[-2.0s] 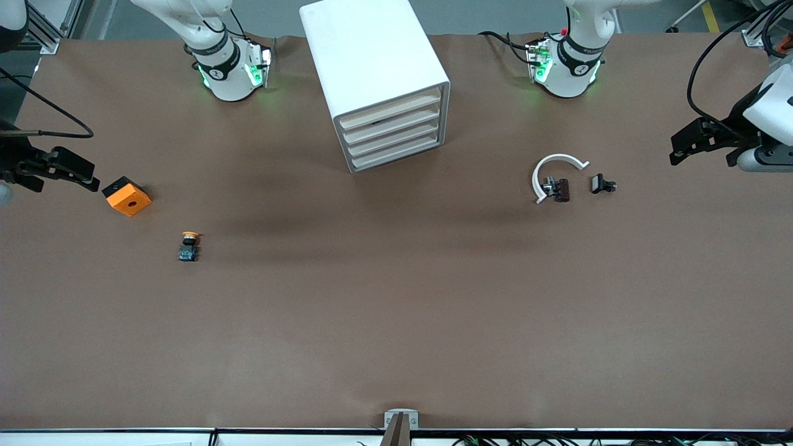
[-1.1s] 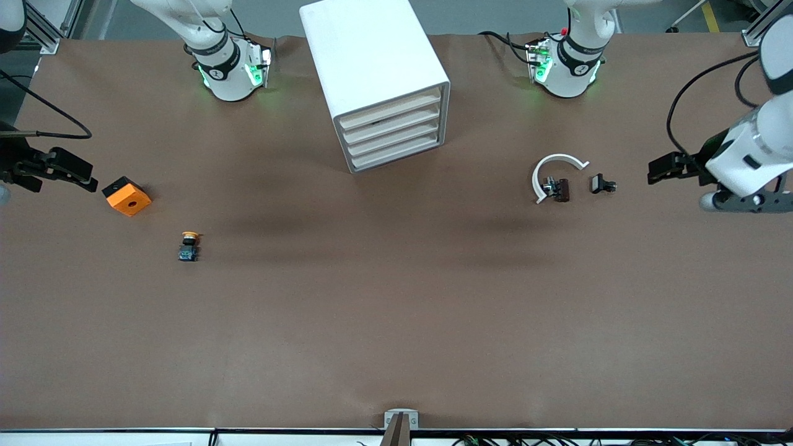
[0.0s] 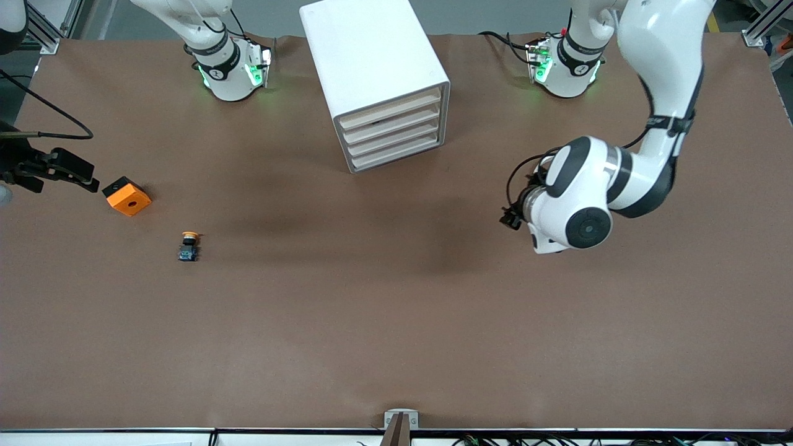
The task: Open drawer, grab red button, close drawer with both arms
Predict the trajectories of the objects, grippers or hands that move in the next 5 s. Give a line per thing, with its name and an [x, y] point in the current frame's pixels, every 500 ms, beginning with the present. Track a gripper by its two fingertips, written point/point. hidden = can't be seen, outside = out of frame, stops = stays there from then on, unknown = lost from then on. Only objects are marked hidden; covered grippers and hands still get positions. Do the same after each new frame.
white drawer: [382, 95] [382, 95] [382, 95] [382, 95] [382, 95] [382, 95] [382, 95] [384, 101] [394, 126] [402, 145] [403, 147]
red push button with black body: hidden hidden hidden hidden hidden hidden hidden [385, 124] [395, 143] [403, 161] [404, 164]
robot's left gripper: [505, 208]/[526, 179] [470, 197]/[482, 166] [454, 178]/[462, 146] [434, 173]/[438, 143] [413, 159]/[413, 132] [406, 140]/[404, 119] [404, 128]/[403, 117] [404, 124]/[403, 121] [420, 158]/[419, 155] [427, 185]/[426, 177] [446, 221]/[441, 195]
robot's right gripper: [44, 188]/[95, 188] [44, 188]/[96, 188] [45, 189]/[96, 188] [45, 189]/[97, 189] [46, 191]/[98, 191] [46, 191]/[98, 191] [46, 192]/[98, 191] [46, 193]/[98, 192] [59, 195]/[111, 192] [73, 193]/[124, 192] [169, 162]/[213, 176]

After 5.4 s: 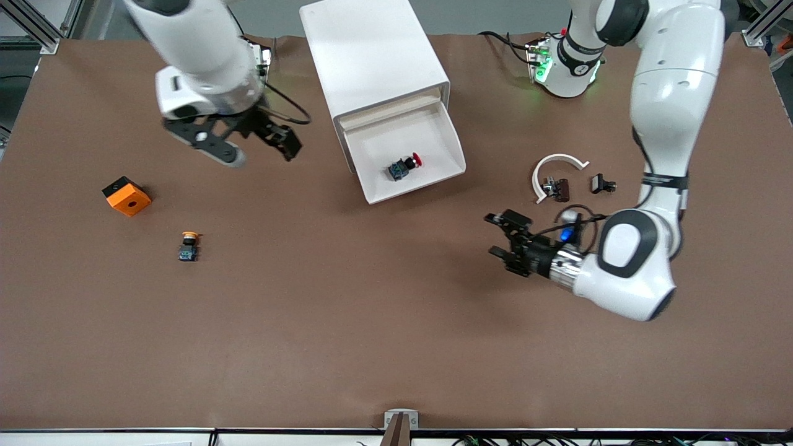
robot's left gripper: [493, 248]/[489, 218] [542, 255]/[539, 224] [575, 276]/[571, 239] [584, 279]/[580, 239] [563, 272]/[568, 232] [554, 245]/[577, 212] [544, 231]/[573, 205] [521, 230]/[550, 208] [501, 225]/[531, 206] [480, 215]/[511, 200] [457, 209]/[488, 195]
robot's right gripper: [252, 134]/[292, 156] [315, 145]/[349, 169] [349, 158]/[379, 182] [363, 172]/[385, 189] [373, 170]/[396, 189] [379, 164]/[402, 186] [383, 161]/[405, 185] [385, 161]/[406, 183] [389, 164]/[404, 180] [395, 165]/[405, 176] [396, 176]/[407, 187]

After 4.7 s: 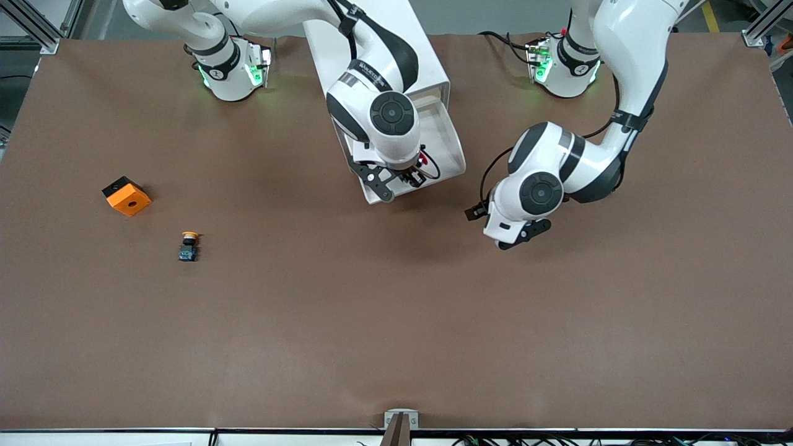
white drawer: [404, 149] [404, 149] [400, 140] [394, 127] [384, 101] stops
red push button with black body: [410, 165] [394, 178] [326, 201] [241, 231] [211, 254] [203, 261] [208, 260] [219, 254] stops
robot's left gripper: [474, 211]/[505, 196] [446, 205]/[476, 193] [427, 196]/[457, 182] [410, 174]/[440, 162] [393, 147]/[423, 135] [390, 140]/[419, 126] [393, 152]/[421, 136] [433, 208]/[460, 187] [511, 247]/[540, 223] [585, 232]/[617, 209] [647, 204]/[691, 186]
robot's right gripper: [397, 167]/[408, 178] [379, 183]/[390, 195] [317, 202]/[332, 210] [227, 245]/[244, 247] [200, 273]/[217, 271] [191, 277]/[206, 275] [200, 271]/[215, 269] [213, 264]/[227, 262] [212, 262]/[226, 261] [211, 259]/[225, 258] [198, 257]/[229, 257]

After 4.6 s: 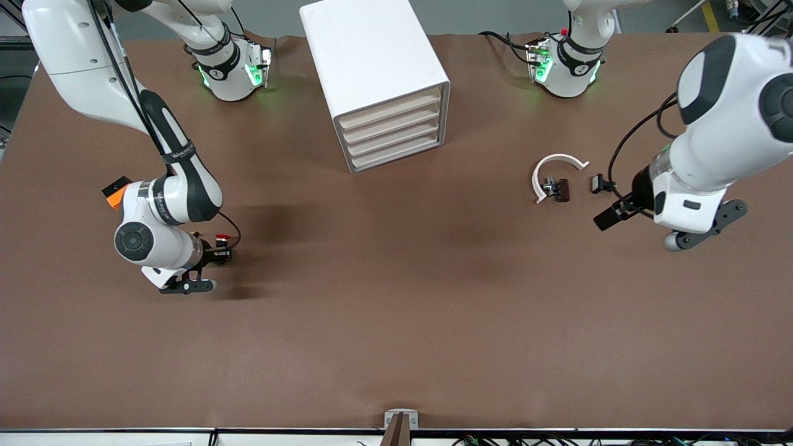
robot's left gripper: [599, 225]/[635, 202] [667, 193]/[714, 177] [687, 146]/[741, 140] [672, 130]/[725, 127] [666, 130]/[718, 127] [664, 129]/[716, 127] [666, 131]/[718, 129] [670, 134]/[723, 132] [673, 136]/[726, 134] stops
robot's right gripper: [210, 259]/[225, 258] [191, 254]/[225, 255] [168, 241]/[208, 241] [127, 206]/[173, 207] [76, 189]/[123, 189] [42, 165]/[95, 165] [39, 162]/[91, 164] [41, 163]/[93, 164] [43, 165]/[95, 166] [43, 165]/[96, 166] [53, 166]/[105, 165]

